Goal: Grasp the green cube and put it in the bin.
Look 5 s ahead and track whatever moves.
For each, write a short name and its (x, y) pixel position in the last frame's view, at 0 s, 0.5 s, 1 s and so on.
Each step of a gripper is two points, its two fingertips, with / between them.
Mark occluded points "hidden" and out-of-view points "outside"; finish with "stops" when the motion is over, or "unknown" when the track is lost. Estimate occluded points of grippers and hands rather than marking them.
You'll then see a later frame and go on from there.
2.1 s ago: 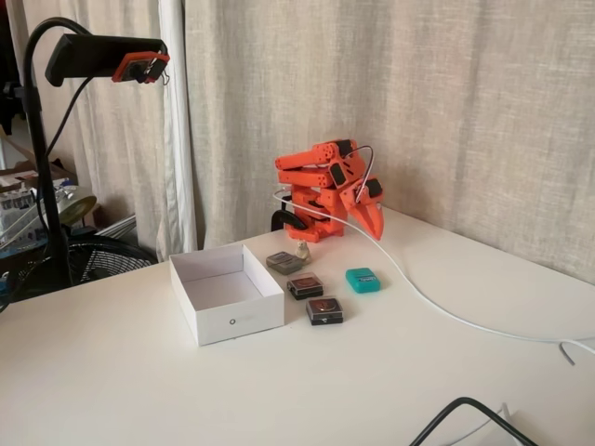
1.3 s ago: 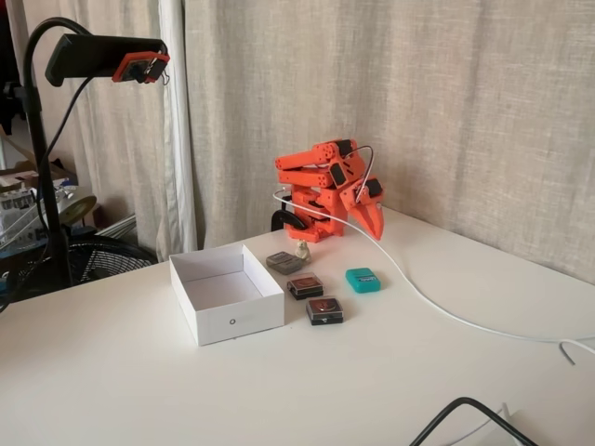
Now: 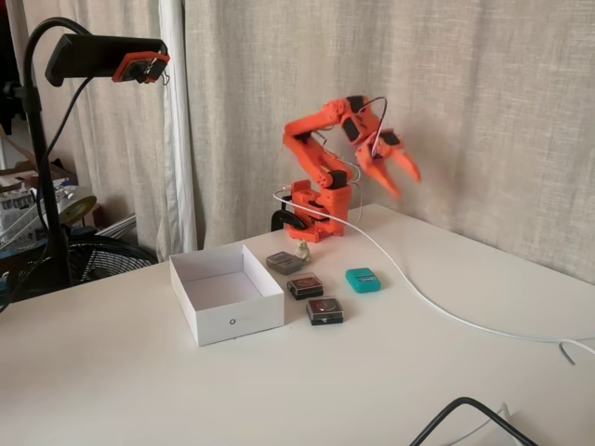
teal green rounded case: (363, 280) (363, 280) (363, 280) (363, 280) (363, 280) (363, 280) (362, 281) (361, 282) (364, 285) (359, 281) (296, 253)
gripper: (403, 197)/(420, 184) (385, 242)/(418, 249) (360, 216)/(401, 244) (359, 251)/(395, 284) (356, 261)/(391, 297) (357, 269)/(392, 305) (357, 280)/(375, 298) (358, 281)/(374, 298) (362, 287)/(379, 301) (377, 283)/(397, 289) (338, 255)/(347, 249)

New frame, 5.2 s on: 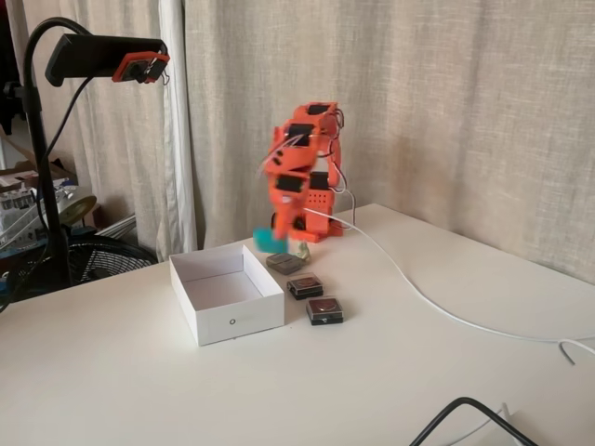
teal green rounded case: (271, 242) (216, 268) (216, 304) stops
gripper: (276, 255)/(272, 245) (228, 273)/(213, 271) (276, 259)/(264, 247) (408, 180)/(423, 127) (391, 211)/(415, 177) (388, 237)/(409, 219) (376, 241)/(376, 241) stops

